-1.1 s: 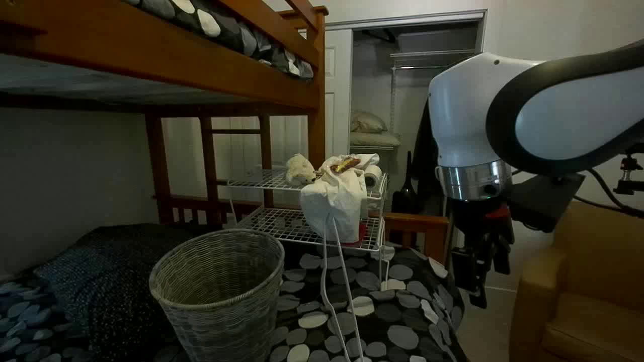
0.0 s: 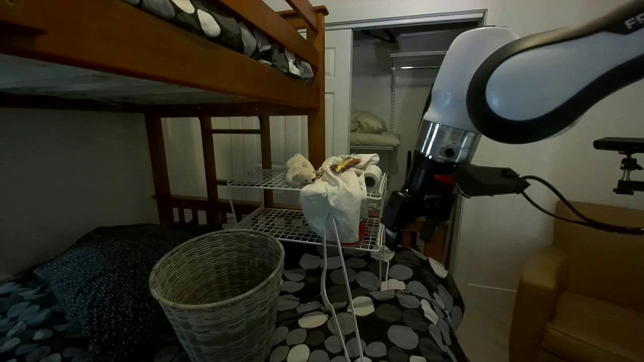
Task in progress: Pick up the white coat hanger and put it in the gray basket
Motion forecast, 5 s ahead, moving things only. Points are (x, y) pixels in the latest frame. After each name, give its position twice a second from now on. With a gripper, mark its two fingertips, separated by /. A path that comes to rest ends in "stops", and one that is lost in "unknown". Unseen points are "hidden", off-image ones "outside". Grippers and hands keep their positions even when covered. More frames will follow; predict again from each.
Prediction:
white coat hanger: (339, 298) (339, 298) (339, 298) (339, 298) (339, 298) (337, 298) (327, 296) (344, 269) (332, 231) (319, 193) (301, 175)
gripper: (424, 243)/(393, 250) (375, 225)/(346, 218) (352, 233)/(325, 227) (355, 237)/(330, 235) (342, 245)/(325, 245) (334, 241)/(332, 241) (313, 245)/(311, 245) (329, 209)/(328, 209) (337, 141)/(336, 141) (340, 116)/(339, 115) (344, 112)/(343, 111)

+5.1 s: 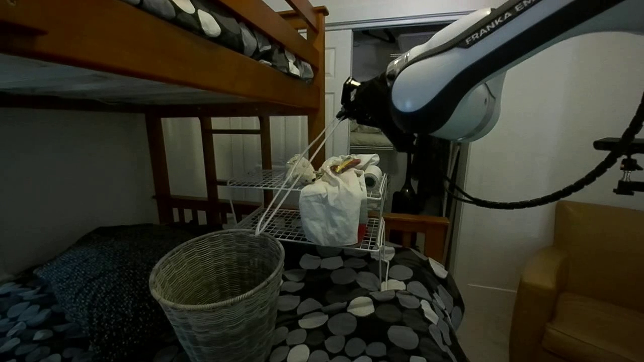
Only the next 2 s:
white coat hanger: (295, 173) (277, 188) (273, 193) (266, 233) (257, 275)
gripper: (340, 117)/(339, 116) (324, 131)/(323, 130) (311, 142)/(310, 141) (311, 169)/(309, 169) (317, 189)/(300, 186)

